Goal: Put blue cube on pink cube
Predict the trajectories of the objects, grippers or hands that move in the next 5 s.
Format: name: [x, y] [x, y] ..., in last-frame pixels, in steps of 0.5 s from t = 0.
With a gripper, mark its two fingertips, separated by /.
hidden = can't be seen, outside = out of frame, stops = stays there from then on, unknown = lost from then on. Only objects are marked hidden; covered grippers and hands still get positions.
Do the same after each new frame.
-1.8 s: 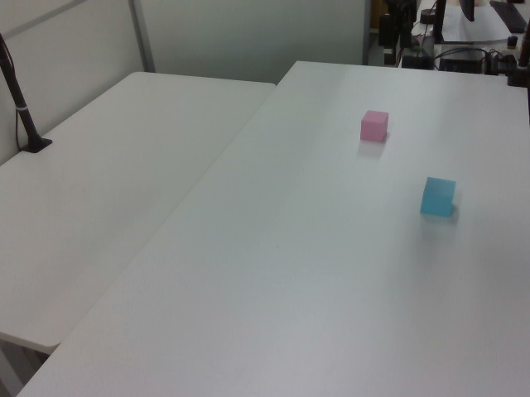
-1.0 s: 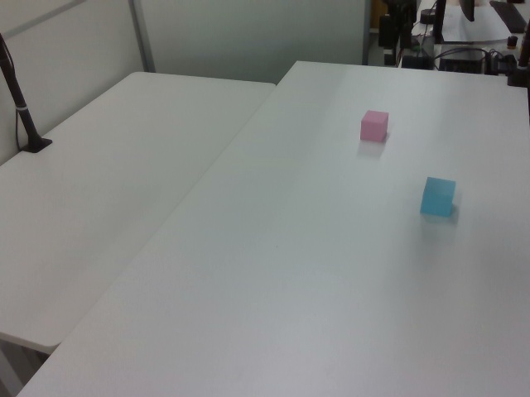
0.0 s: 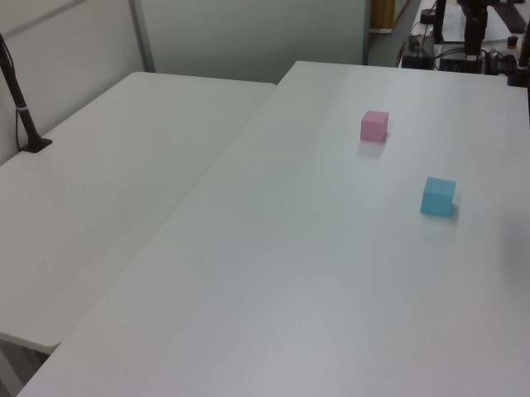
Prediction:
blue cube: [438, 197] [438, 197] [438, 197] [438, 197] [438, 197] [438, 197] [437, 192] [436, 169] [434, 113] [421, 73] [394, 64]
gripper: [475, 55]/[471, 72] [463, 70]/[460, 87] [455, 122]/[451, 141] [451, 160]/[449, 182] [445, 173]/[442, 195] [442, 185]/[439, 207] [440, 192]/[438, 206] [439, 167]/[437, 181] [439, 98]/[436, 111] [427, 71]/[422, 83] [397, 63]/[388, 74]

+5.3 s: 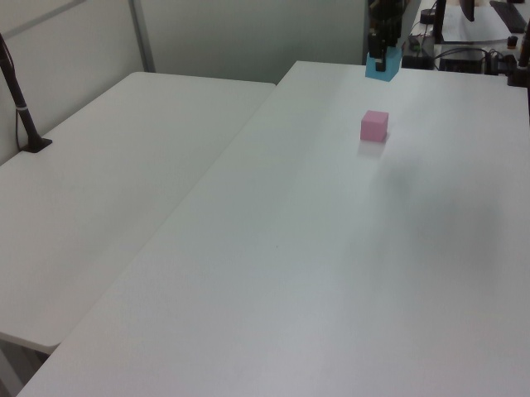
blue cube: [383, 64] [380, 66] [378, 77] [377, 91] [376, 101] [375, 104] stops
gripper: [390, 61]/[381, 71] [386, 64]/[380, 74] [377, 73]/[372, 83] [384, 91]/[378, 100] [380, 97]/[374, 107] [380, 101]/[375, 110] [382, 103]/[376, 112] [380, 102]/[374, 111] [381, 102]/[375, 112] [384, 101]/[375, 114] [386, 93]/[377, 108]

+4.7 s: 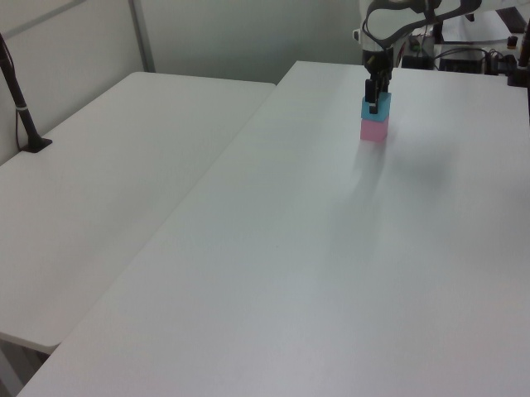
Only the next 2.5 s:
gripper: [384, 99]/[375, 114] [389, 83]/[379, 97] [385, 56]/[371, 70] [386, 52]/[368, 68] [411, 35]/[398, 53] [414, 35]/[402, 53]

